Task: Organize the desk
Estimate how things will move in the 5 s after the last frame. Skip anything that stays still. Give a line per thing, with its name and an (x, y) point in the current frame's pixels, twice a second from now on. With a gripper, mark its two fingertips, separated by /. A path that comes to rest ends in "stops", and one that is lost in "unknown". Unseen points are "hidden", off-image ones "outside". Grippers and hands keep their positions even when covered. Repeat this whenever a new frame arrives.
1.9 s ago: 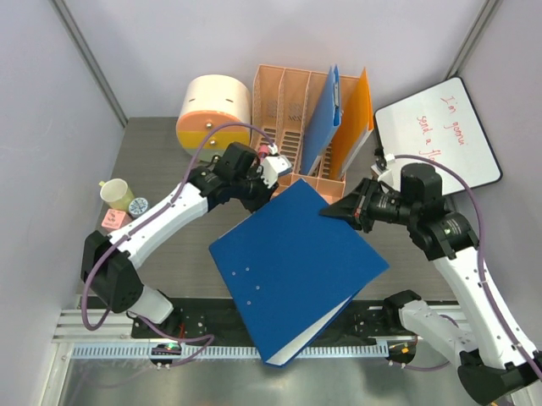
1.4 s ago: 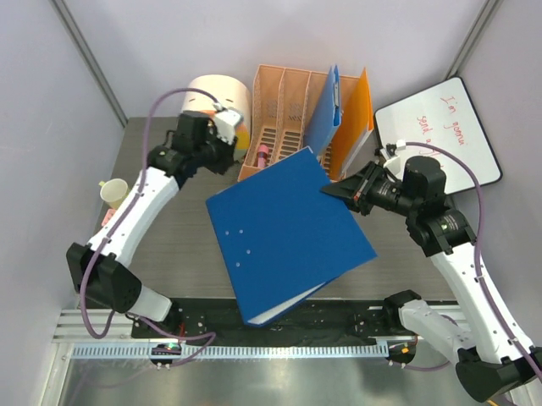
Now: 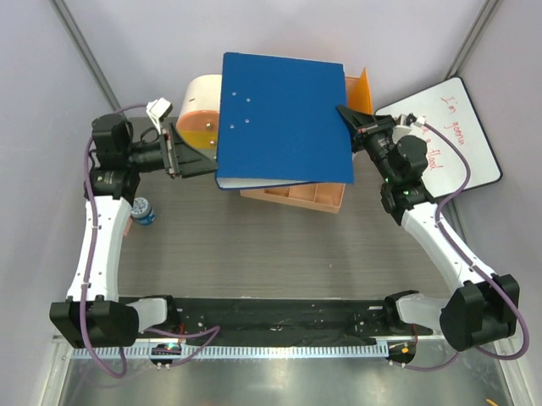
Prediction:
large blue ring binder: (285, 121) (288, 112) (303, 114) (320, 120) (343, 153) (381, 134) (401, 139) (394, 145) (379, 151) (358, 154) (334, 153)
peach desk file organizer: (302, 139) (302, 139) (302, 139) (302, 139) (302, 139) (302, 139) (301, 142) (301, 154) (302, 166) (305, 171) (305, 171)
thin blue folder: hidden hidden hidden hidden (322, 121) (322, 121) (322, 123) (316, 134) (313, 141) hidden hidden
small pink-capped bottle: hidden hidden hidden hidden (263, 156) (265, 156) hidden hidden (265, 190) (267, 199) (267, 199)
robot's left gripper: (217, 168)/(218, 164) (218, 152)/(214, 145) (209, 152)/(209, 147) (219, 76)/(232, 74) (243, 157)/(264, 159) (251, 170)/(272, 175) (263, 188)/(283, 197) (274, 222)/(290, 235) (265, 234)/(277, 249) (253, 188)/(266, 201) (269, 169)/(280, 175)
robot's right gripper: (337, 108)/(337, 109) (344, 100)/(343, 102) (347, 75)/(347, 77) (352, 86)/(353, 87) (366, 118)/(368, 118) (431, 95)/(432, 95) (447, 103)/(449, 103) (441, 103)/(443, 103) (433, 111)/(434, 112) (392, 112)/(393, 112) (361, 107)/(362, 107)

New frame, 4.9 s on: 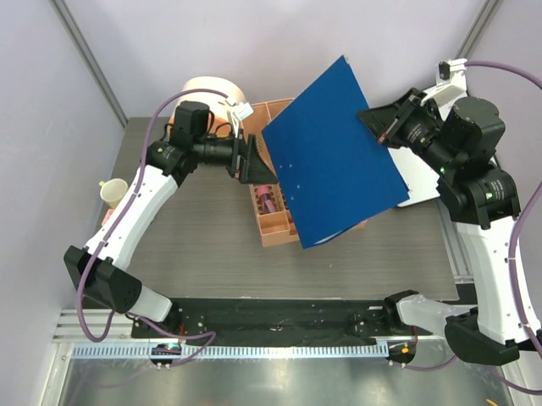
large blue ring binder: (335, 154) (332, 148) (328, 148) (321, 148) (310, 151) (297, 166) stops
robot's left gripper: (267, 171)/(278, 179) (268, 162)/(281, 165) (274, 162)/(287, 163) (276, 163)/(290, 165) (275, 165)/(290, 167) (274, 165)/(290, 168) (273, 168)/(289, 171) (270, 158)/(287, 162) (255, 145)/(273, 149) (253, 145)/(271, 149) (252, 154)/(270, 157)
robot's right gripper: (361, 112)/(362, 113) (356, 101)/(357, 102) (354, 110)/(356, 110) (327, 109)/(328, 109) (305, 108)/(313, 109) (306, 126)/(315, 127) (338, 184)/(362, 180) (339, 232)/(359, 236) (324, 235)/(334, 241) (309, 232)/(317, 236) (309, 229)/(310, 229)

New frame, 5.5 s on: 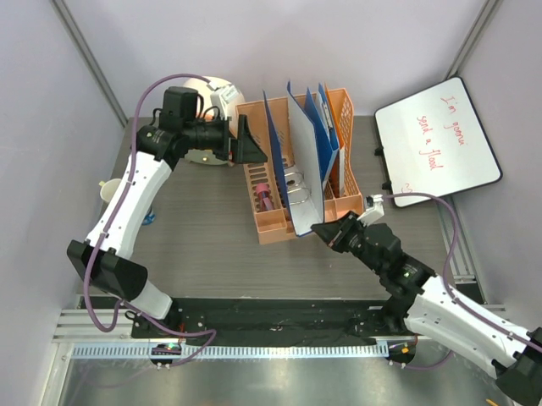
large blue ring binder: (296, 164) (300, 166) (302, 169) (301, 169) (298, 165) (300, 158) (300, 149) (295, 151) (293, 169) (298, 168) (303, 167)
robot's left gripper: (249, 153)/(267, 157) (250, 152)/(268, 155) (253, 146)/(270, 148) (295, 130)/(300, 140) (306, 164)/(306, 172) (315, 151)/(317, 161) (307, 130)/(310, 143) (295, 114)/(305, 127) (293, 112)/(304, 125) (296, 111)/(309, 124) (303, 107)/(316, 120)
robot's right gripper: (315, 225)/(315, 225) (321, 229)/(322, 230) (327, 227)/(328, 228) (324, 230)/(324, 230) (320, 225)/(321, 225) (327, 215)/(327, 216) (325, 200)/(326, 201) (305, 168)/(306, 168) (315, 177)/(331, 183) (307, 180)/(339, 174) (290, 142)/(326, 133)

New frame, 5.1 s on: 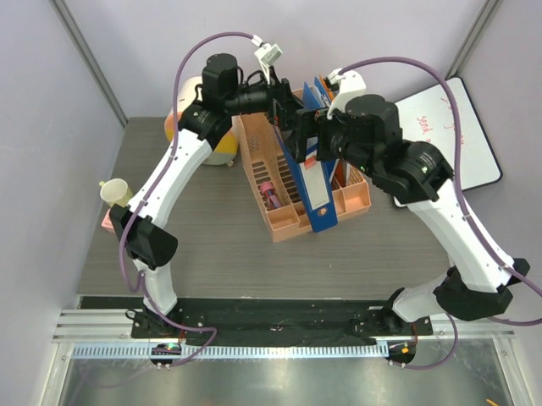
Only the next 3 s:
large blue ring binder: (304, 167) (304, 167) (304, 166) (300, 153) (297, 146) stops
robot's left gripper: (306, 106)/(318, 119) (307, 106)/(320, 119) (307, 105)/(320, 119) (257, 131)/(269, 133) (269, 179)/(281, 178) (258, 158)/(272, 163) (232, 175)/(252, 184)
robot's right gripper: (287, 141)/(322, 132) (308, 134)/(316, 132) (310, 129)/(312, 129) (323, 111)/(323, 111) (315, 106)/(325, 106) (338, 113)/(378, 115) (365, 196)/(401, 201)

